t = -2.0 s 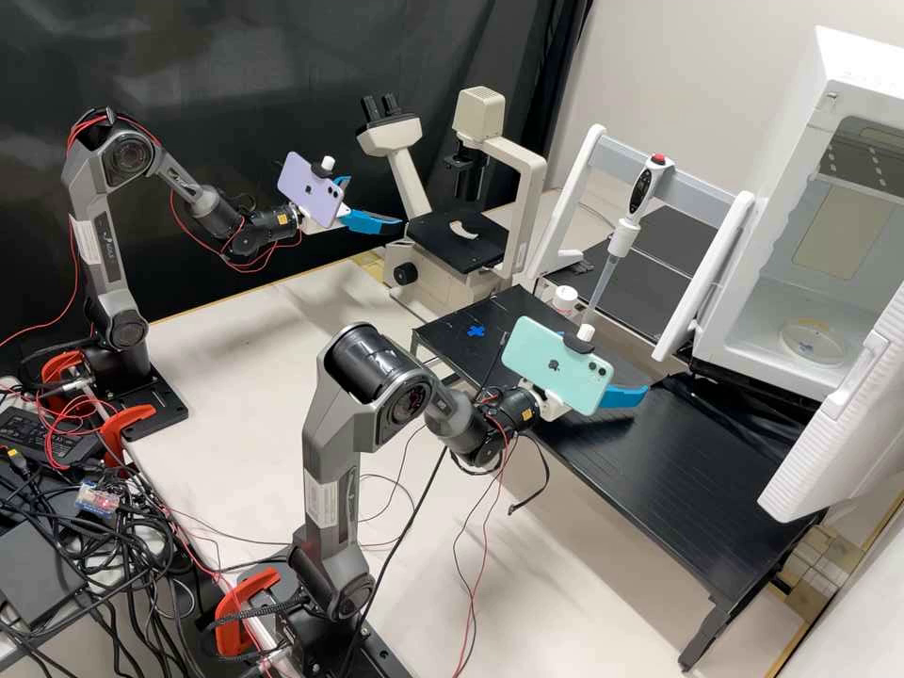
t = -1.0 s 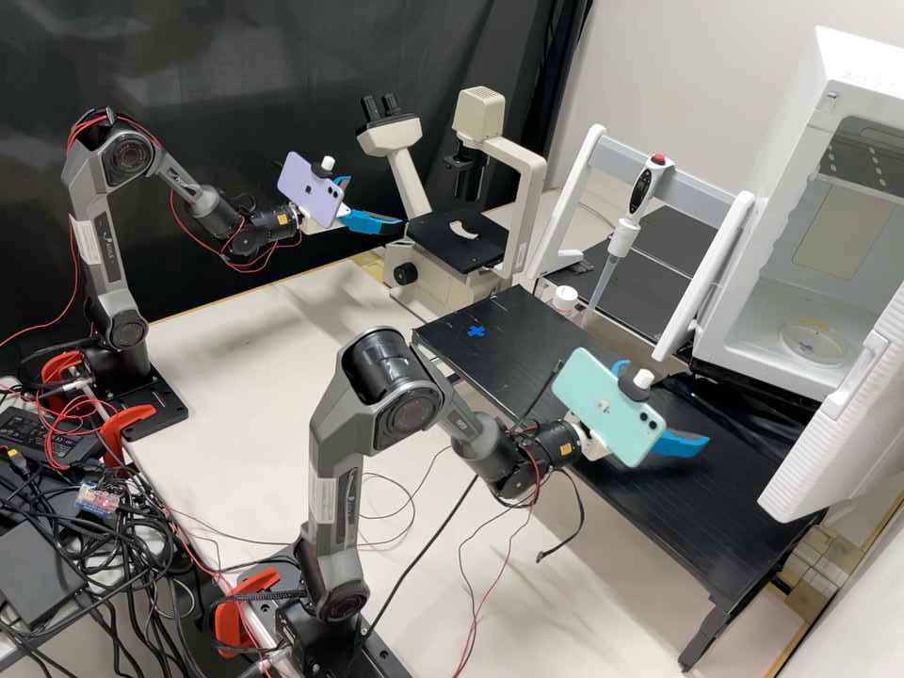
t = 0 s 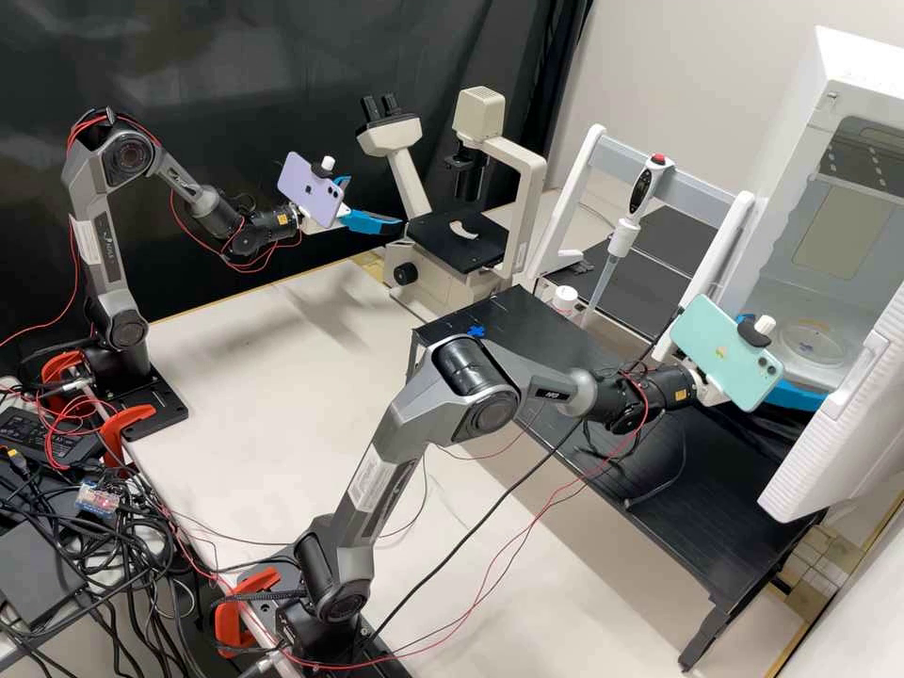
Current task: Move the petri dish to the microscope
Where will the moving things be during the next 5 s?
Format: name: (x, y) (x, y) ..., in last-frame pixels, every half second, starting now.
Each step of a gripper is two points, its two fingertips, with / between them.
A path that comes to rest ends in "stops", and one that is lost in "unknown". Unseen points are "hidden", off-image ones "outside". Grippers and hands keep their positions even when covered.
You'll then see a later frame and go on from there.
clear petri dish: (812, 342) (812, 342) (812, 342) (812, 342) (812, 342) hidden hidden hidden (797, 360) (758, 351) (653, 324)
robot's right gripper: (826, 395)/(759, 323) (840, 375)/(768, 316) (857, 376)/(783, 318) (830, 356)/(781, 319) (836, 361)/(787, 324) (843, 365)/(793, 328) (845, 367)/(795, 330) (848, 385)/(799, 344) (850, 398)/(798, 354) (797, 381)/(743, 333) (682, 361)/(627, 324)

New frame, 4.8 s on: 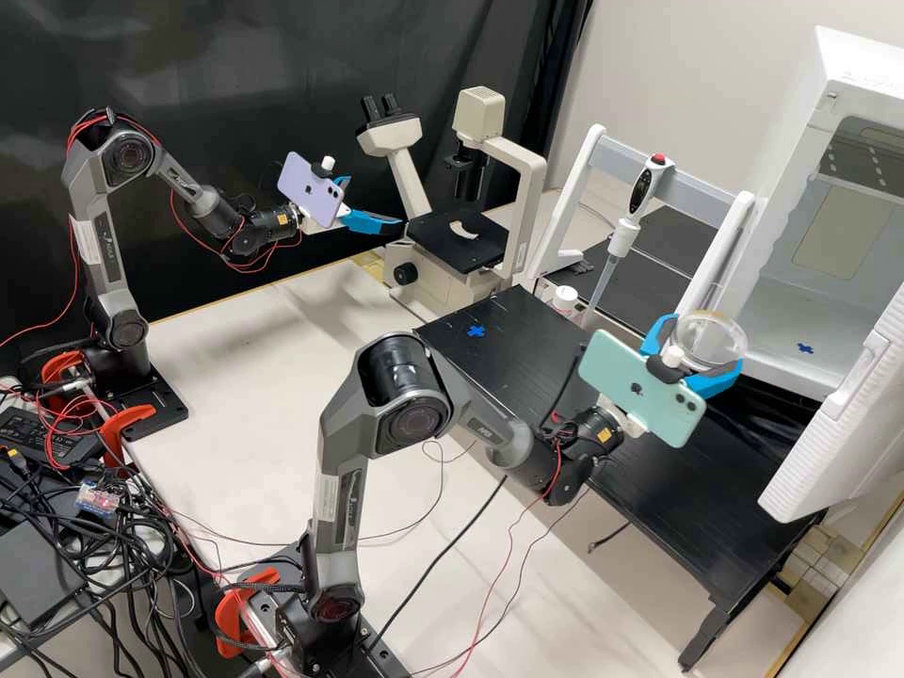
clear petri dish: (709, 339) (568, 302) (483, 257) (442, 236) (421, 222) hidden hidden hidden hidden hidden hidden
robot's right gripper: (733, 368)/(677, 326) (597, 322)/(540, 297) (512, 266)/(453, 257) (466, 249)/(409, 248) (445, 223)/(392, 223) (481, 250)/(433, 242) (489, 246)/(442, 234) (491, 234)/(445, 224) (501, 240)/(430, 227) (496, 253)/(424, 239) (484, 243)/(403, 231)

